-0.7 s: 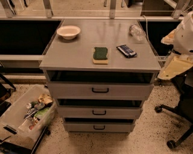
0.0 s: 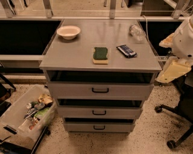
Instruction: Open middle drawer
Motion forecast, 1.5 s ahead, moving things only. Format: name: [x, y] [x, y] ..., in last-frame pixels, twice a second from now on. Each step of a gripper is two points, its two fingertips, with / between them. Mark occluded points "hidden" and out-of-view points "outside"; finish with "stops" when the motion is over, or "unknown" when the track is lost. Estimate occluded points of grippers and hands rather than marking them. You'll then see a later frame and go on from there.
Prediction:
robot gripper: [159, 45]/[156, 80] [137, 72]/[135, 104] [114, 105]/[114, 131] [105, 126]/[114, 145]

